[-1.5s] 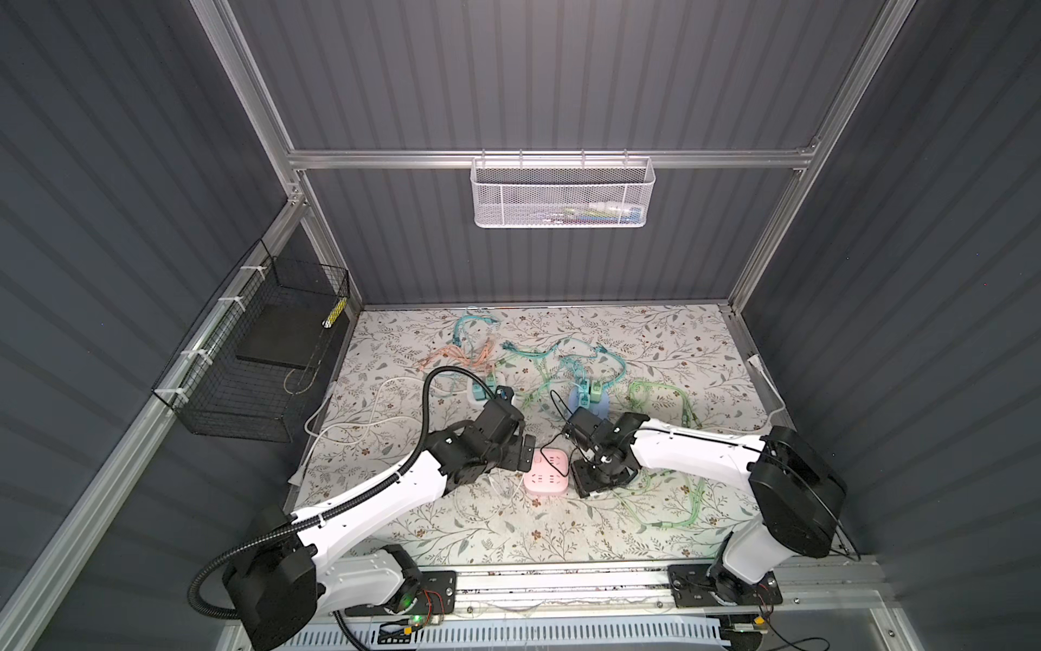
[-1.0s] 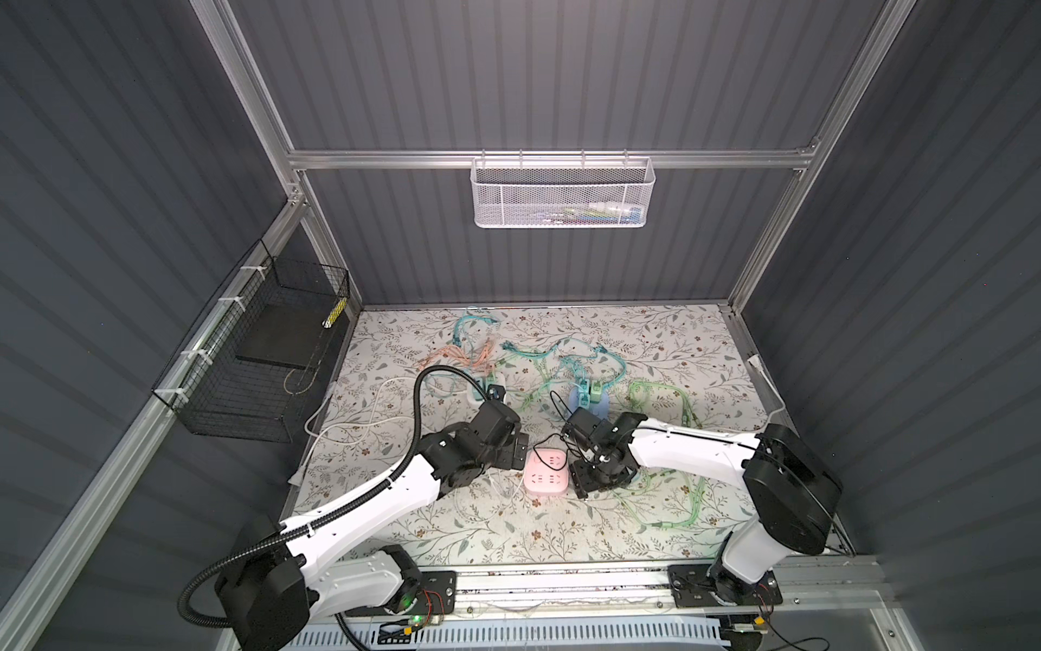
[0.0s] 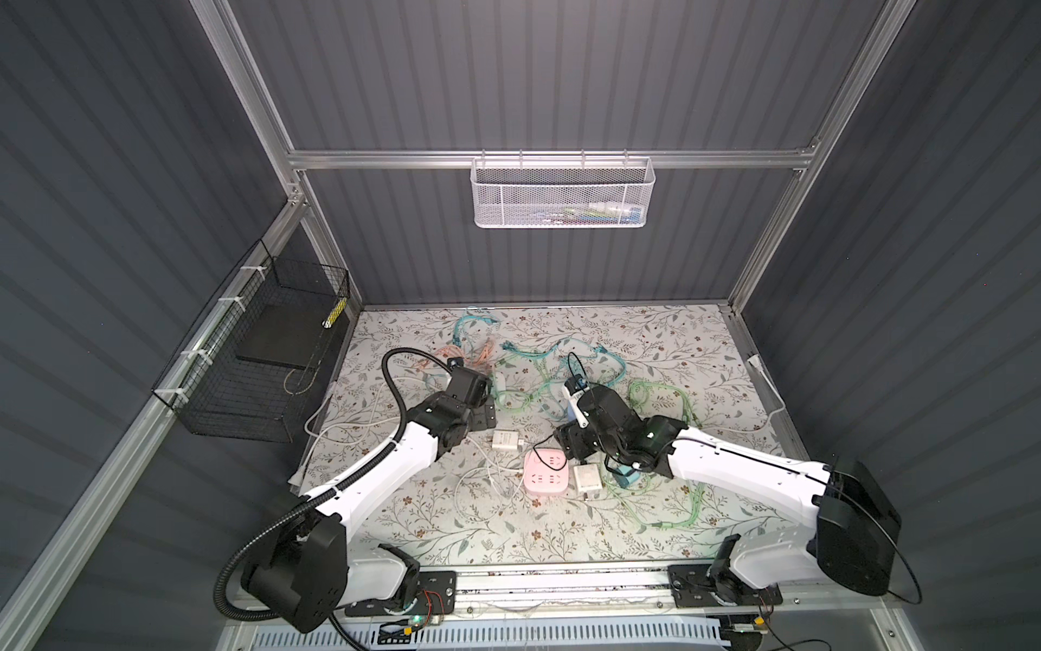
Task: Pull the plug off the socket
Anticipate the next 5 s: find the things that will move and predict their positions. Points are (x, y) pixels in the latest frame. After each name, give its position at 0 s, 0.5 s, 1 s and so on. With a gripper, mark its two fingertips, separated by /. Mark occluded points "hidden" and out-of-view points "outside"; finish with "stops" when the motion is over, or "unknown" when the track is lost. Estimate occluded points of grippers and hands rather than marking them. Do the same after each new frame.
robot's left gripper: (446, 411)/(485, 407) (446, 396)/(477, 393) (458, 384)/(487, 385) (475, 382)/(495, 385) (488, 390)/(506, 393) (480, 389)/(500, 393) stops
robot's right gripper: (555, 433)/(582, 420) (522, 391)/(546, 377) (507, 374)/(523, 368) (502, 380)/(515, 377) (509, 387)/(518, 386) (512, 387)/(523, 387) (511, 385)/(522, 385) (514, 389)/(526, 389) (512, 387)/(525, 388) (507, 385)/(520, 386) (502, 376)/(513, 378)

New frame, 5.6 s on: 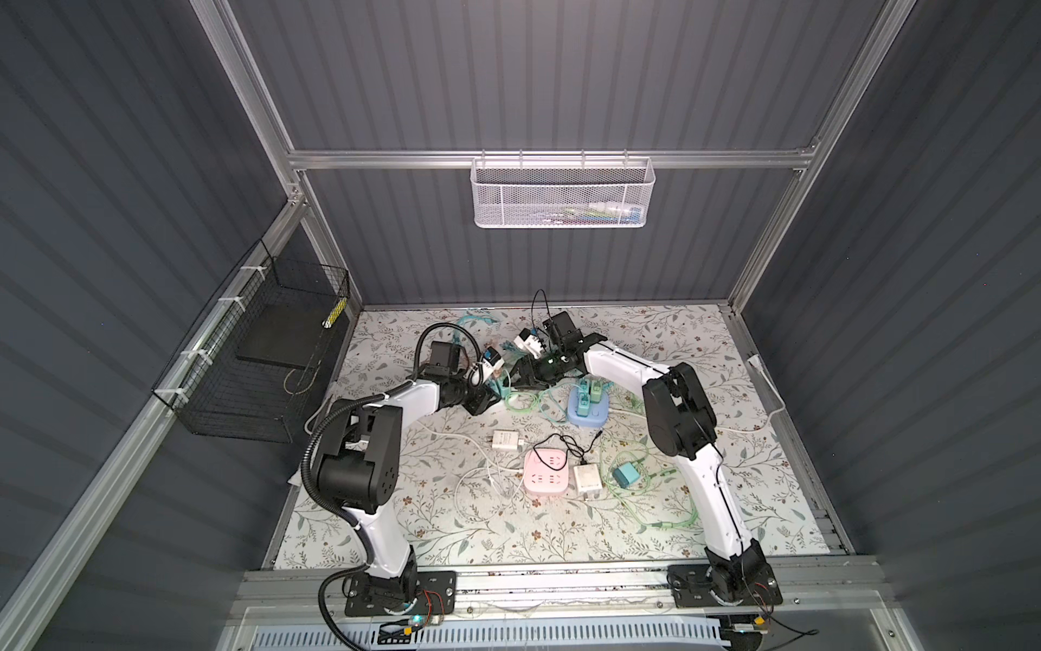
robot's left gripper: (488, 388)/(499, 398) (490, 389)/(500, 399) (490, 391)/(500, 401) (491, 392)/(501, 401) (492, 370)/(503, 381) (480, 389)/(493, 398) (466, 389)/(480, 395) (455, 397)/(471, 400) (456, 413)/(471, 416) stops
robot's right gripper: (503, 384)/(513, 387) (501, 386)/(509, 389) (503, 389)/(508, 390) (504, 390)/(509, 391) (505, 390)/(510, 391) (506, 392)/(516, 394) (507, 392)/(522, 394) (511, 386)/(527, 388) (516, 391)/(532, 394) stops

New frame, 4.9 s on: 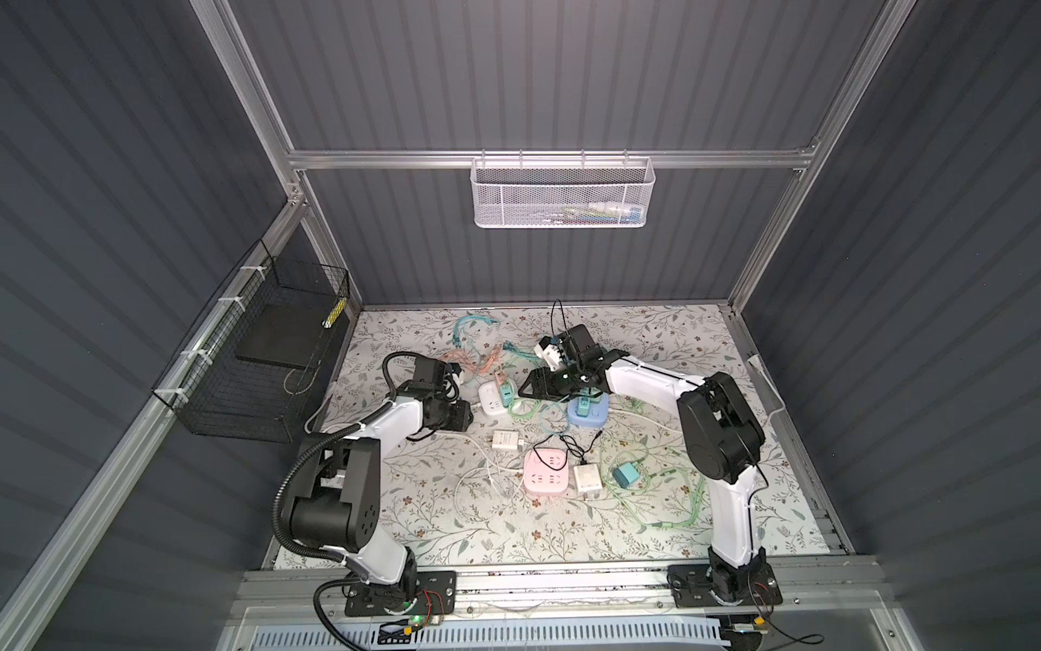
robot's left gripper: (455, 418)/(471, 419) (453, 420)/(469, 420) (451, 420)/(469, 419) (445, 425)/(469, 425) (439, 404)/(476, 402) (446, 408)/(481, 406) (449, 405)/(484, 402) (453, 404)/(488, 401) stops
robot's right gripper: (518, 394)/(535, 396) (520, 395)/(537, 397) (520, 394)/(537, 396) (521, 393)/(538, 395) (515, 395)/(533, 392) (502, 392)/(523, 387) (499, 398)/(519, 391) (498, 399)/(514, 393) stops

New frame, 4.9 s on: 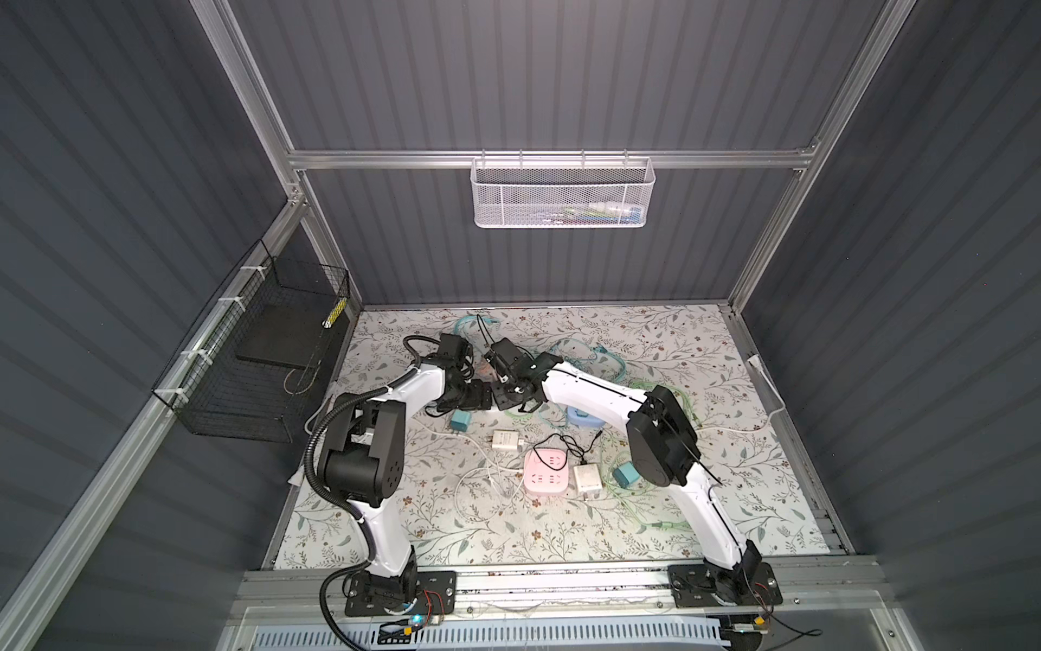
robot's right gripper: (500, 397)/(509, 393) (500, 397)/(510, 394) (502, 398)/(512, 394) (499, 401)/(509, 397) (499, 400)/(509, 396) (497, 381)/(507, 377) (513, 399)/(523, 396) (515, 396)/(525, 393) (519, 405)/(529, 403) stops

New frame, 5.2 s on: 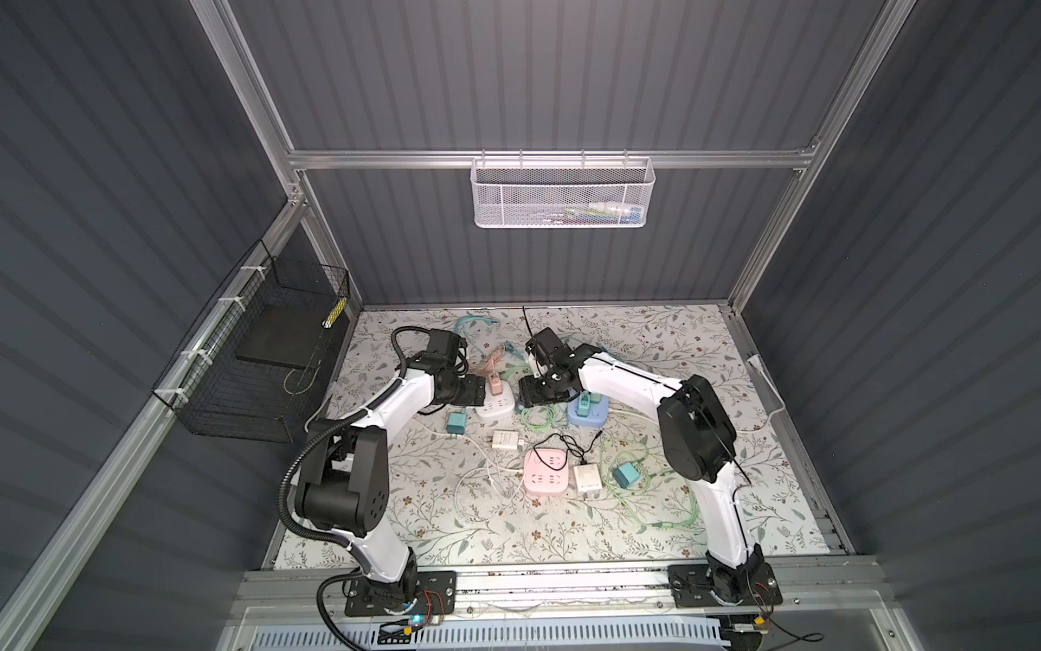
robot's left gripper: (452, 395)/(483, 396) (457, 391)/(487, 394) (465, 387)/(494, 392) (474, 388)/(500, 395) (476, 391)/(501, 402) (480, 381)/(503, 398) (486, 374)/(504, 392) stops
robot's right gripper: (519, 401)/(540, 398) (521, 383)/(543, 379) (505, 375)/(522, 371) (508, 391)/(521, 389) (510, 398)/(519, 397) (506, 397)/(514, 397) (509, 395)/(516, 395) (509, 395)/(518, 395) (507, 395)/(521, 396) (504, 393)/(517, 394) (505, 392)/(513, 393)

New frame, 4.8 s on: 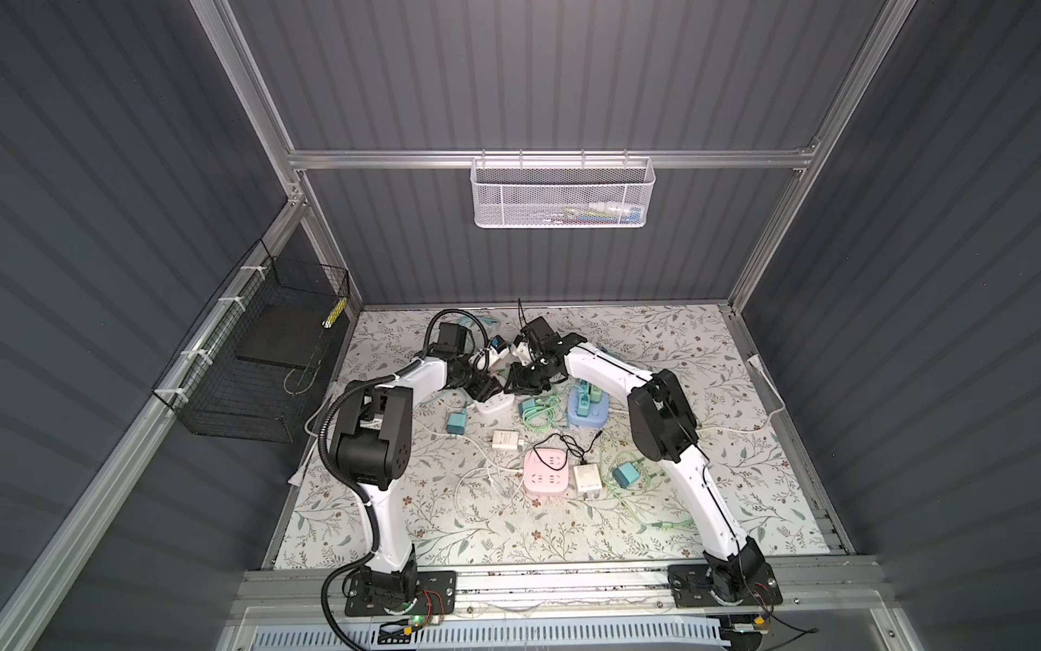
robot's left gripper: (486, 374)/(500, 389) (484, 374)/(498, 388) (489, 377)/(498, 387) (493, 378)/(501, 389) (493, 382)/(502, 392) (496, 381)/(504, 391) (498, 382)/(506, 392) (497, 382)/(506, 391) (499, 357)/(508, 367) (492, 356)/(502, 364) (494, 354)/(504, 359)

